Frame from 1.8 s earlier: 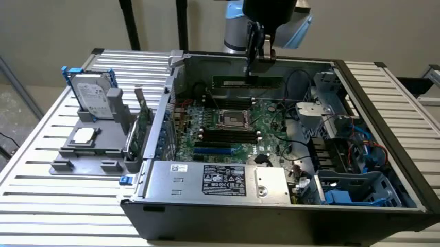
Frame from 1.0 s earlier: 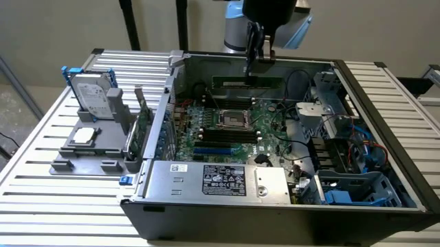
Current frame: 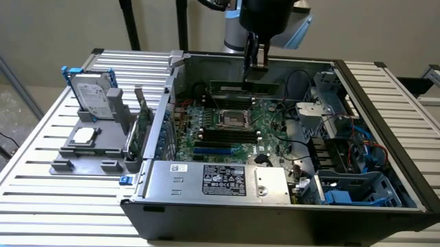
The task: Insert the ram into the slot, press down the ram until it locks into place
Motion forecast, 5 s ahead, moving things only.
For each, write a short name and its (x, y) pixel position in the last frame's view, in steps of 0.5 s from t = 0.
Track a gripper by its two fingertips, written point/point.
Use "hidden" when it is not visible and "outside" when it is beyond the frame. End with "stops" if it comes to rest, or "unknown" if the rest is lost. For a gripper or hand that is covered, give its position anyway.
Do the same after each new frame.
green RAM stick: (244, 88) (242, 91) (239, 95) (237, 98) (235, 102) (234, 105) (234, 108) (234, 111) (233, 114) (233, 117) (232, 121)
black robot gripper: (247, 89)/(248, 86) (245, 92)/(246, 89) (243, 95)/(243, 93) (241, 99)/(241, 96) (238, 102)/(239, 99) (237, 105)/(238, 103) (237, 108)/(238, 106) (237, 112)/(237, 109) (236, 115)/(237, 112) (236, 118)/(236, 115) (235, 121)/(236, 119)

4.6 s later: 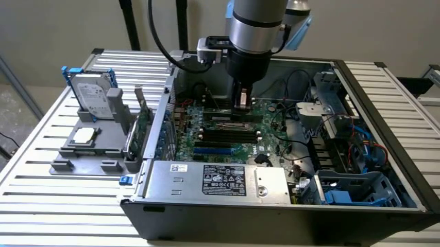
green RAM stick: (232, 118) (232, 121) (232, 124) (231, 127) (230, 130) (230, 132) stops
black robot gripper: (236, 119)/(236, 116) (235, 122)/(236, 119) (235, 125)/(235, 122) (234, 128)/(235, 125) (234, 131)/(235, 128) (233, 132)/(234, 130) stops

